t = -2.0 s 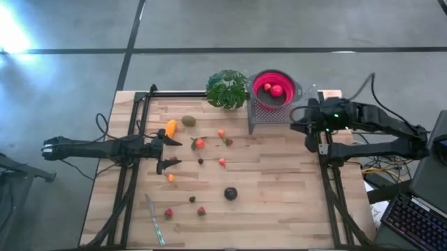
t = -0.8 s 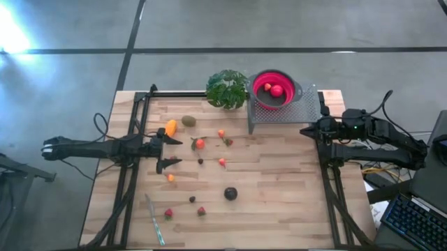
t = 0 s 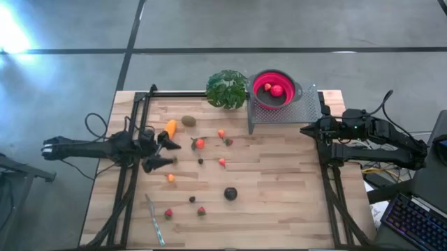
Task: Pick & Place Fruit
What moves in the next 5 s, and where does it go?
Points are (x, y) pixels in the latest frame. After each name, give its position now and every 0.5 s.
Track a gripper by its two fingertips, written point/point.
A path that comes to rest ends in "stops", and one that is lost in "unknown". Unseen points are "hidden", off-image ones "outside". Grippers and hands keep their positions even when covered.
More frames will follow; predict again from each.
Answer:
red strawberry: (168, 213) (168, 213) (168, 213) (168, 213) hidden (169, 213) (170, 214) (171, 214) (180, 211) (195, 207) (209, 203)
red strawberry: (201, 211) (201, 211) (201, 211) (201, 211) (201, 211) (201, 211) (201, 211) (201, 211) (205, 214) (211, 218) (218, 222)
robot's left gripper: (183, 151)/(177, 163) (189, 159)/(185, 175) (184, 177)/(183, 195) (178, 193)/(179, 210) (171, 204)/(173, 221) (169, 205)/(171, 222) (168, 205)/(170, 222) (168, 204)/(169, 219) (171, 204)/(171, 212) (171, 205)/(171, 210) (179, 198)/(180, 207)

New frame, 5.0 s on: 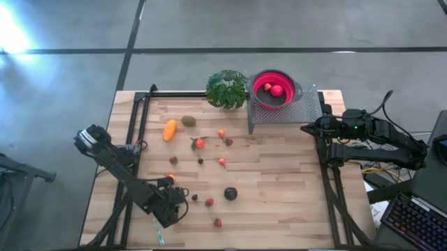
small orange-red fruit: (171, 178) (172, 179) (172, 180) (172, 181) (173, 182) (174, 183) (182, 177) (196, 167) (210, 157) (225, 153) (237, 156)
robot's left gripper: (179, 198)/(180, 207) (179, 189)/(179, 200) (169, 176)/(171, 186) (168, 171)/(171, 181) (170, 173)/(171, 183) (172, 176)/(172, 183) (172, 178)/(173, 184) (195, 170)/(196, 176) (214, 157)/(215, 164) (229, 150)/(229, 157) (243, 156)/(242, 163)
robot's right gripper: (300, 129)/(300, 129) (300, 129)/(300, 129) (300, 129)/(300, 129) (300, 129)/(300, 129) (300, 129)/(300, 129) (300, 129)/(300, 129) (300, 129)/(300, 129) (298, 131)/(298, 131) (281, 137)/(281, 137) (268, 150)/(267, 146) (258, 157)/(256, 148)

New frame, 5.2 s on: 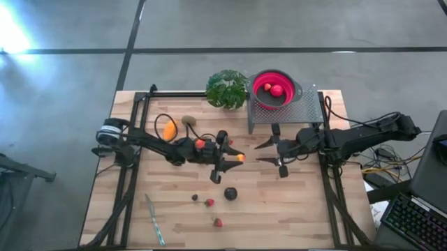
small orange-red fruit: (241, 158) (242, 158) (246, 153) (247, 155) (247, 155) (251, 148) (262, 121) (270, 92) (270, 90) (270, 88) (267, 90)
robot's left gripper: (245, 154)/(243, 162) (246, 154)/(245, 161) (249, 150)/(249, 158) stops
robot's right gripper: (255, 159)/(254, 149) (248, 158)/(247, 151) (248, 158)/(247, 150) (248, 155)/(247, 153) (248, 154)/(248, 154) (251, 151)/(251, 151) (266, 120)/(266, 120) (277, 90)/(277, 90) stops

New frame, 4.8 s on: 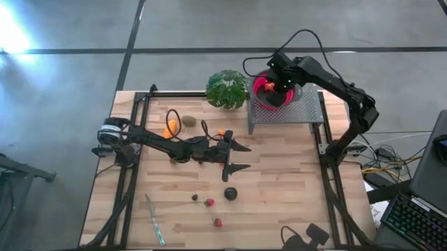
small orange-red fruit: (270, 86) (262, 96) stops
robot's left gripper: (251, 150)/(251, 165) (251, 151)/(250, 166) (249, 154)/(248, 168) (239, 170)/(236, 184) (206, 146)/(214, 157) (198, 148)/(208, 156) (195, 154)/(205, 160) (196, 156)/(206, 161) (197, 156)/(206, 161) (199, 158)/(203, 161) (207, 157)/(211, 161)
robot's right gripper: (277, 90)/(277, 90) (277, 90)/(279, 87) (282, 88)/(286, 82) (284, 106)/(287, 96) (283, 109)/(286, 101) (283, 109)/(286, 100) (282, 108)/(286, 100) (282, 108)/(286, 100) (283, 108)/(285, 100) (283, 108)/(285, 100) (280, 115)/(282, 109)

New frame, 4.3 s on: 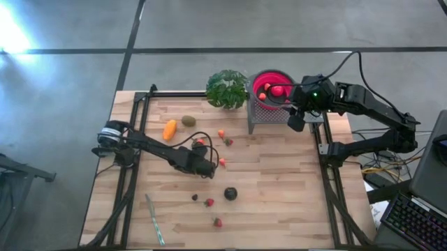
dark purple berry: hidden hidden hidden (241, 166) (246, 168) (251, 165) (252, 161) stops
robot's left gripper: (198, 157)/(204, 161) (199, 157)/(203, 160) (228, 162)/(230, 167) (243, 162)/(244, 168) (249, 166)/(249, 172) (255, 161)/(255, 168) (256, 157)/(256, 164) stops
robot's right gripper: (283, 108)/(286, 100) (283, 108)/(285, 102) (275, 124)/(276, 120) (267, 141)/(267, 134) (262, 156)/(259, 148) (261, 161)/(259, 154) (260, 161)/(258, 155) (259, 158)/(258, 155) stops

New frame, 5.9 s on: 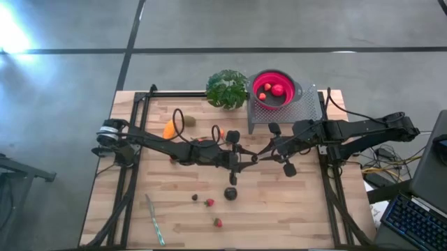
dark purple berry: (254, 159) (258, 146) (262, 132) (265, 119) (269, 91) (268, 87) (269, 90) stops
robot's left gripper: (258, 155)/(257, 162) (258, 155)/(257, 162) (256, 150)/(256, 163) (250, 148)/(251, 163) (249, 150)/(250, 164) (249, 150)/(250, 164) (248, 150)/(250, 164) (248, 150)/(250, 164) (247, 151)/(248, 165) (238, 154)/(239, 167) (225, 155)/(225, 168)
robot's right gripper: (259, 159)/(258, 155) (259, 156)/(259, 156) (260, 156)/(260, 156) (270, 116)/(270, 116) (275, 86)/(275, 86) (271, 85)/(271, 85) (273, 89)/(273, 89) (273, 89)/(275, 88) (277, 83)/(280, 78) (280, 98)/(282, 91) (284, 114)/(285, 108)

